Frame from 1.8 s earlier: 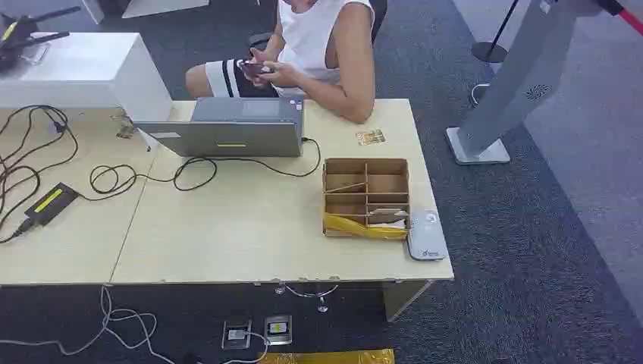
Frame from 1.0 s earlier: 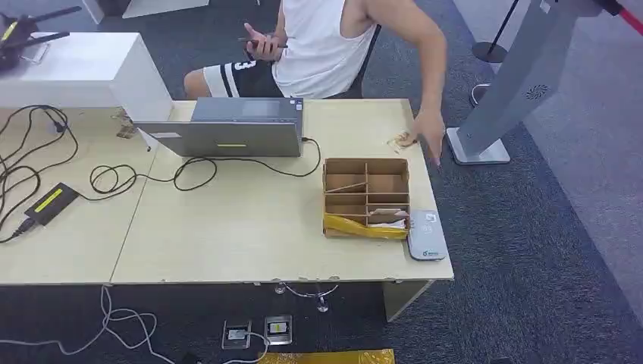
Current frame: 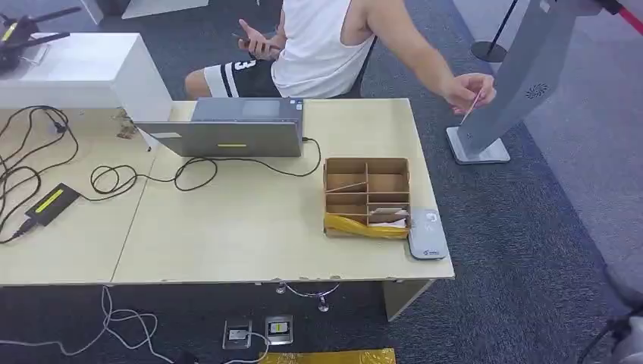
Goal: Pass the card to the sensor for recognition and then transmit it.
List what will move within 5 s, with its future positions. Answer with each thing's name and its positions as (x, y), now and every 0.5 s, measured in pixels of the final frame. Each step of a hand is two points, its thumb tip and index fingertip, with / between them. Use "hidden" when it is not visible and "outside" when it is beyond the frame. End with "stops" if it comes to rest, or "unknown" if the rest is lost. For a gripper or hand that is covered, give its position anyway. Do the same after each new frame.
yellow patterned card: (471, 107) (480, 105) (473, 90) hidden hidden (443, 90) hidden hidden hidden (475, 116) (468, 154)
right robot hand: (606, 267)/(641, 292) outside (513, 57)/(553, 5) (478, 77)/(507, 16) (443, 98)/(462, 27) (446, 95)/(460, 36) (453, 86)/(457, 48) (455, 80)/(458, 55) (466, 81)/(464, 67) (479, 123)/(475, 112) (472, 162)/(467, 152)
human hand on the left: (240, 19)/(240, 46) (242, 23)/(243, 50) (244, 23)/(243, 50) (245, 25)/(244, 51) (245, 27)/(245, 53) (246, 29)/(246, 54) (245, 31)/(246, 55) (244, 32)/(245, 55) (242, 34)/(242, 56) stops
human hand on the right: (479, 98)/(483, 92) (480, 98)/(486, 96) (470, 84)/(479, 84) (459, 72)/(473, 70) (445, 74)/(461, 68) (434, 83)/(448, 77) (418, 84)/(431, 82) (376, 92)/(385, 98) (352, 107)/(361, 118) (340, 120)/(350, 134) (339, 124)/(349, 138)

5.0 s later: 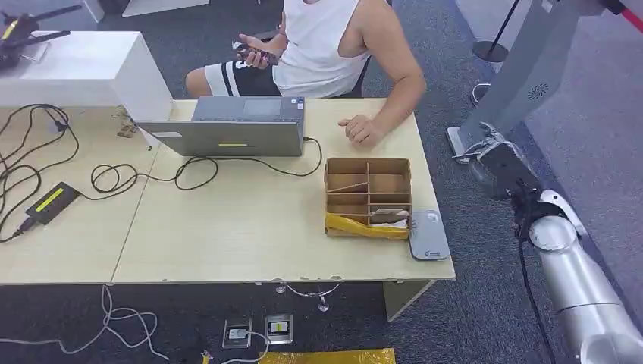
yellow patterned card: (468, 154) (452, 189) (443, 208) (437, 221) (429, 230) (422, 237) (422, 235) (434, 221) (446, 207) (460, 125) (472, 46)
right robot hand: (472, 162)/(467, 152) (456, 195)/(450, 186) (448, 214)/(442, 204) (442, 225)/(436, 216) (434, 234)/(428, 225) (427, 241)/(420, 231) (427, 239)/(420, 230) (439, 226)/(433, 216) (451, 213)/(446, 203) (464, 132)/(459, 120) (473, 57)/(468, 41)
human hand on the right: (339, 124)/(349, 138) (340, 128)/(348, 140) (338, 130)/(346, 141) (338, 133)/(345, 144) (338, 136)/(344, 147) (337, 139)/(344, 149) (340, 138)/(347, 149) (340, 138)/(346, 149) (339, 138)/(346, 149) (386, 102)/(397, 124) (434, 68)/(449, 100)

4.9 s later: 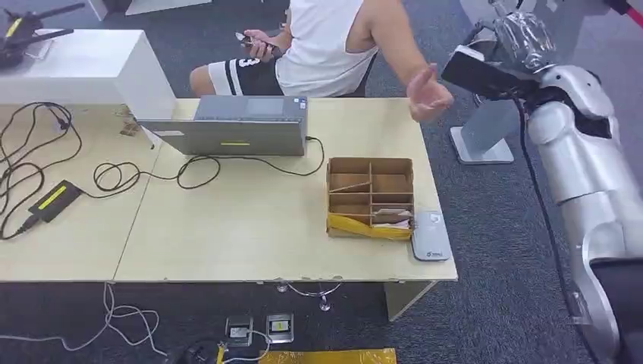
yellow patterned card: (472, 46) hidden hidden (367, 134) (353, 136) (357, 142) (358, 140) stops
dark smartphone: (259, 44) (259, 43) (258, 42) (262, 50) (265, 55) stops
right robot hand: (475, 53)/(470, 39) (463, 73)/(460, 49) (451, 93)/(450, 59) (433, 99)/(446, 47) (411, 102)/(437, 37) (391, 172)/(409, 112) (392, 186)/(408, 130) (392, 200)/(407, 148) (392, 212)/(404, 164) (386, 214)/(396, 170) (381, 216)/(387, 175)
human hand on the left: (245, 32)/(249, 52) (245, 31)/(248, 51) (244, 30)/(246, 49) (247, 38)/(251, 58) (251, 43)/(258, 64) stops
human hand on the right: (434, 65)/(449, 99) (434, 76)/(450, 105) (434, 87)/(452, 112) (374, 127)/(378, 132) (360, 135)/(361, 142) (359, 140)/(366, 152) (358, 141)/(364, 153) (358, 143)/(363, 153) (358, 144)/(362, 154) stops

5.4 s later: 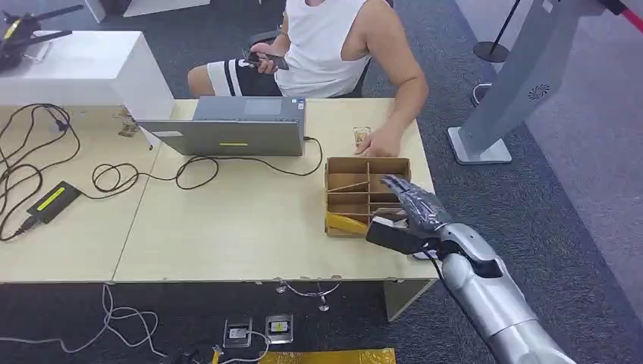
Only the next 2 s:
right robot hand: (377, 217)/(381, 180) (379, 217)/(380, 189) (380, 217)/(380, 199) (389, 202)/(387, 190) (422, 125)/(424, 108)
human hand on the right: (357, 150)/(362, 156) (356, 151)/(361, 157) (356, 151)/(361, 158) (357, 148)/(361, 156) (363, 131)/(364, 141)

